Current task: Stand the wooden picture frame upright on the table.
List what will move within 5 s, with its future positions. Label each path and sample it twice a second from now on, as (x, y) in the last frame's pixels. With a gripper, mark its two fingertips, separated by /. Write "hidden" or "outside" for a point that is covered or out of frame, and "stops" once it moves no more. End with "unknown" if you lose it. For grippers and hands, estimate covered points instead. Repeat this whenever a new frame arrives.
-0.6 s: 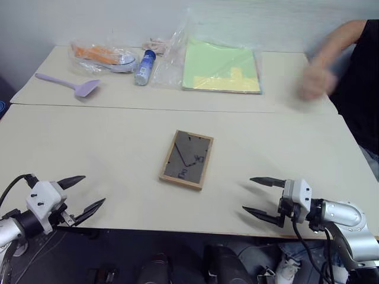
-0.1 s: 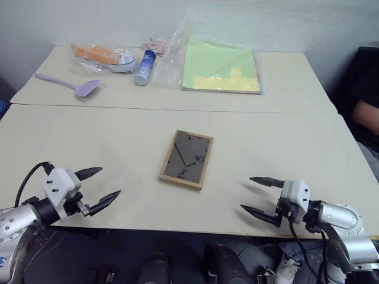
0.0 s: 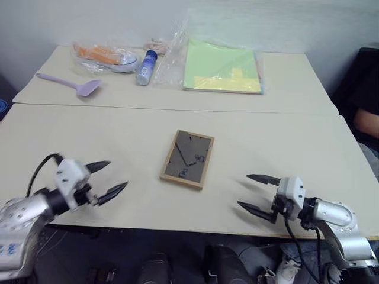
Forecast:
wooden picture frame: (187, 160) (189, 160) (190, 160) (191, 160) (191, 159) (193, 156) (191, 150) (189, 143) (189, 143) (183, 139) (192, 147)
left gripper: (111, 162)/(129, 182) (125, 166)/(137, 180) (138, 170)/(146, 178) (157, 174)/(160, 178) (184, 171)/(180, 174) (191, 172)/(186, 175) (189, 172)/(184, 173) (185, 170)/(180, 169) (188, 171)/(182, 170) (182, 165)/(177, 169) (184, 168)/(179, 176)
right gripper: (246, 175)/(236, 201) (235, 172)/(229, 189) (224, 168)/(221, 177) (217, 171)/(217, 175) (214, 170)/(213, 174) (213, 172)/(212, 176) (209, 158)/(205, 168) (199, 133)/(190, 155) (200, 136)/(193, 165) (222, 128)/(216, 156) (208, 150)/(205, 140)

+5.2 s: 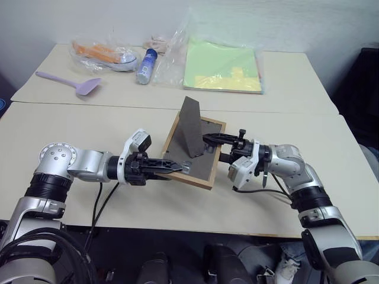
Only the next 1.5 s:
wooden picture frame: (194, 149) (200, 148) (207, 147) (213, 146)
left gripper: (183, 168)/(178, 177) (170, 163)/(170, 179) (158, 157)/(162, 180) (147, 153)/(155, 181)
right gripper: (205, 153)/(202, 137) (208, 155)/(204, 148) (212, 157)/(206, 160) (216, 155)/(209, 169)

